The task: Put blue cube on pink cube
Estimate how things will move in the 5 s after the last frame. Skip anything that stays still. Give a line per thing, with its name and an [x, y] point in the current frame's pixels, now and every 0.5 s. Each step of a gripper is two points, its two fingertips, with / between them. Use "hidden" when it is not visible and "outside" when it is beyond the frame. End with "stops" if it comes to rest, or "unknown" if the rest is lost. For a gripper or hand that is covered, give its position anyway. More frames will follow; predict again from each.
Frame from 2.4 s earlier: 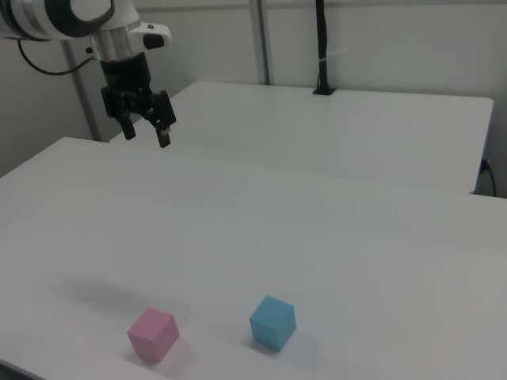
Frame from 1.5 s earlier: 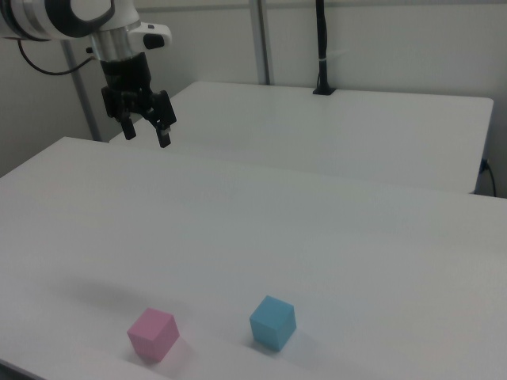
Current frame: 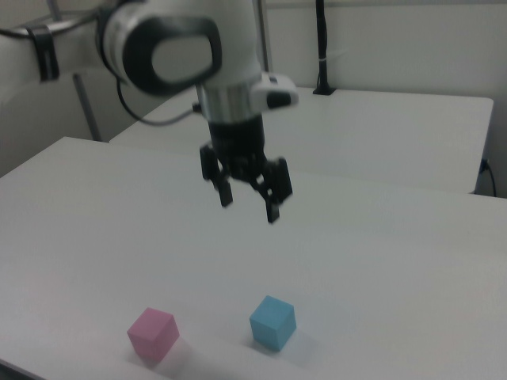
blue cube: [273, 323] [273, 323] [274, 323] [274, 325] [267, 298] [252, 247] [237, 195] [200, 171] [139, 179] [127, 220] [126, 260]
gripper: [273, 222]/[231, 208] [291, 318]/[251, 304] [291, 331]/[252, 316] [296, 334]/[259, 319] [291, 336]/[267, 326] [294, 287]/[268, 278] [266, 197]/[240, 191] [219, 165]/[196, 161] [154, 185]/[130, 181] [126, 226]/[101, 220] [144, 281]/[121, 275]

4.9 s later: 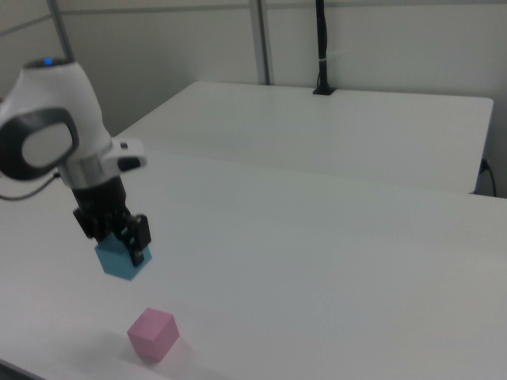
blue cube: [123, 253] [133, 278] [143, 303] [148, 314] stops
gripper: [139, 263]/[116, 257] [150, 301]/[127, 294] [163, 322]/[139, 315] [164, 323]/[141, 317] [163, 322]/[141, 315] [163, 320]/[137, 312] [168, 316]/[132, 305] [161, 266]/[125, 257] [127, 158]/[88, 151] [152, 146]/[114, 141] [175, 149]/[141, 144]

